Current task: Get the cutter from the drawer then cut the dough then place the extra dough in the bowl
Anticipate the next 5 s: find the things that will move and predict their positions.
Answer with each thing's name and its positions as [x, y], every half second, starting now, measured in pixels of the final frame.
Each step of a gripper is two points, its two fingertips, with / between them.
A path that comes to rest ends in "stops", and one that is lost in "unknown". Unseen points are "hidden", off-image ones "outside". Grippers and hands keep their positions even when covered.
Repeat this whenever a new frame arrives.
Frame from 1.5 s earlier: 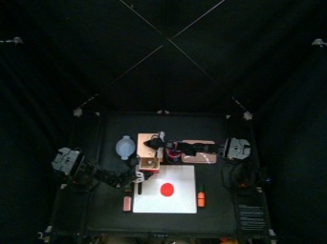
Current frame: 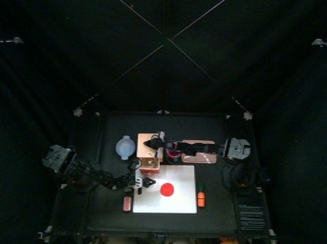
left gripper: [155, 181]/[155, 183] [154, 178]/[155, 185] [153, 170]/[153, 181] [149, 162]/[150, 173] [145, 158]/[146, 169] [144, 157]/[145, 168] [144, 157]/[145, 168] [144, 157]/[145, 168] [142, 165]/[143, 177] stops
right gripper: [144, 143]/[144, 144] [143, 143]/[143, 144] [143, 143]/[143, 145] [145, 148]/[145, 151] [148, 156]/[148, 159] [149, 160]/[149, 163] [148, 161]/[148, 164] [146, 161]/[146, 165] [146, 161]/[146, 165] [146, 162]/[146, 164] [149, 160]/[149, 162]

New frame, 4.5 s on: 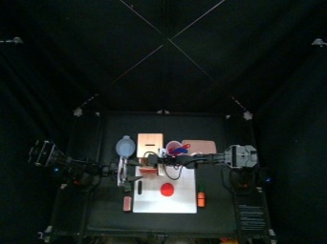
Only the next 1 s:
round metal cutter: hidden [149, 163] [172, 166]
right gripper: [146, 162]/[146, 164] [148, 160]/[148, 162] [170, 163]/[170, 165]

